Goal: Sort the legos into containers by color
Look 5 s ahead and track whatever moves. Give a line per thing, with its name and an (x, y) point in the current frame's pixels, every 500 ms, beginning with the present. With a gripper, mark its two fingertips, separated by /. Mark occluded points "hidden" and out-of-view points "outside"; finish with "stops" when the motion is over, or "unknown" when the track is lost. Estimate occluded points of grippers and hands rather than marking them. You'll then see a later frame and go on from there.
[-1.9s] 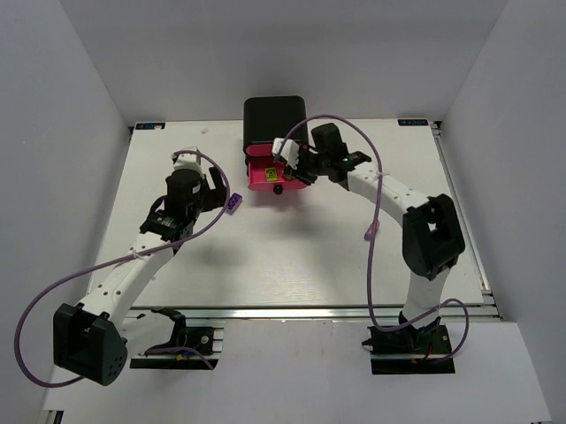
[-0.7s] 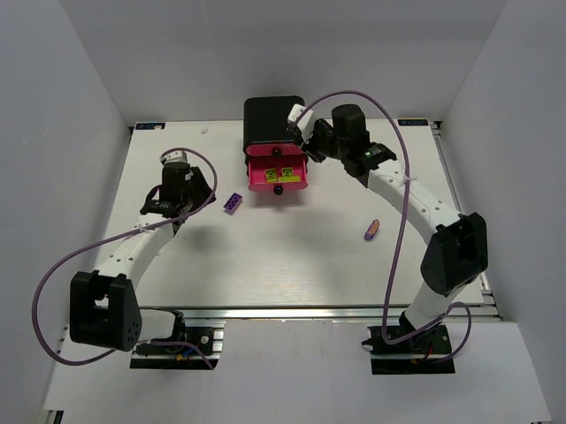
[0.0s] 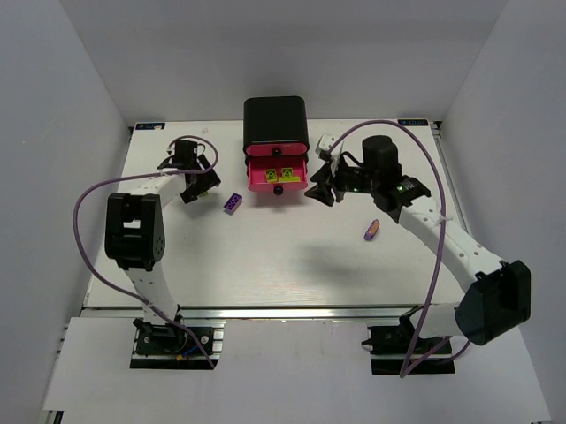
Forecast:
pink drawer with black knob: (278, 176) (278, 176) (278, 176) (278, 176) (278, 176) (278, 176) (277, 171) (276, 164) stops
small lime green lego: (203, 192) (203, 192) hidden hidden hidden (262, 180) hidden hidden hidden hidden hidden
robot's left gripper: (197, 196)/(215, 185) (198, 192)/(205, 188) (217, 181)/(226, 177) (249, 173)/(257, 171) (250, 170)/(265, 167) (232, 167)/(235, 167) (204, 173)/(223, 171) (201, 171)/(221, 169) (242, 182)/(245, 182) (258, 191)/(270, 188) (272, 184)/(284, 182)
robot's right gripper: (304, 192)/(310, 180) (314, 201)/(319, 187) (318, 199)/(323, 187) (318, 199)/(324, 187) (320, 198)/(326, 186) (309, 210)/(309, 210) (288, 186)/(288, 186) (285, 166)/(285, 166) (291, 202)/(303, 180) (323, 194)/(324, 192) (328, 196)/(330, 191)

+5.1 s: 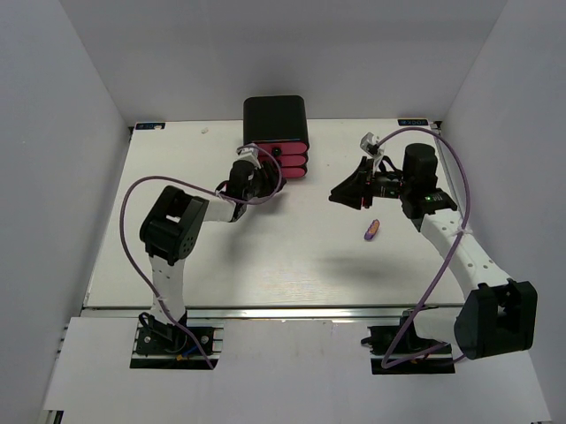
purple lego with orange print: (372, 230) (372, 230) (372, 230) (372, 230) (372, 230) (372, 230) (371, 231) hidden hidden hidden (281, 181)
robot's left gripper: (273, 183)/(285, 180) (270, 179)/(280, 175) (273, 173)/(279, 171) (272, 189)/(278, 187) (265, 193)/(282, 188) (235, 180)/(249, 179) (214, 188)/(237, 189) (217, 189)/(239, 190) (217, 192)/(240, 193) (215, 195)/(238, 196) (231, 206)/(237, 207)
robot's right gripper: (329, 196)/(330, 191) (335, 196)/(337, 191) (338, 196)/(339, 192) (338, 198)/(339, 193) (338, 206)/(346, 190) (364, 231)/(357, 211) (375, 237)/(363, 219) (364, 229)/(360, 224) (295, 179)/(295, 172) (281, 176)/(284, 160) (292, 173)/(292, 173)

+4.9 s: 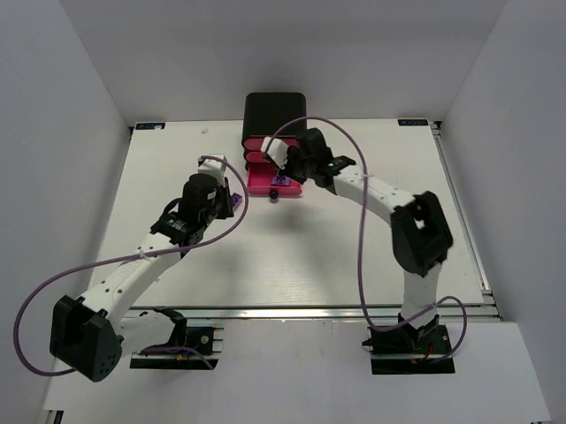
pink drawer with black knob: (274, 180) (274, 180) (274, 180) (274, 180) (274, 180) (274, 180) (274, 180) (274, 179) (275, 173) (275, 168) (275, 168)
purple rectangular lego: (233, 203) hidden (233, 203) (232, 203) hidden (268, 183) (267, 183) (266, 183) hidden hidden hidden
robot's left gripper: (228, 199)/(232, 199) (230, 205)/(252, 210) (225, 198)/(244, 205) (226, 201)/(233, 203) (239, 178)/(246, 179) (252, 174)/(268, 174) (247, 168)/(247, 168) (194, 183)/(219, 184) (191, 182)/(216, 182) stops
robot's right gripper: (286, 170)/(286, 170) (295, 217)/(299, 200) (305, 222)/(308, 204) (309, 219)/(313, 202) (310, 218)/(314, 202) (314, 217)/(317, 202) (315, 227)/(315, 227) (282, 205)/(282, 205) (285, 185)/(285, 185) (285, 174)/(285, 174) (284, 182)/(284, 182)

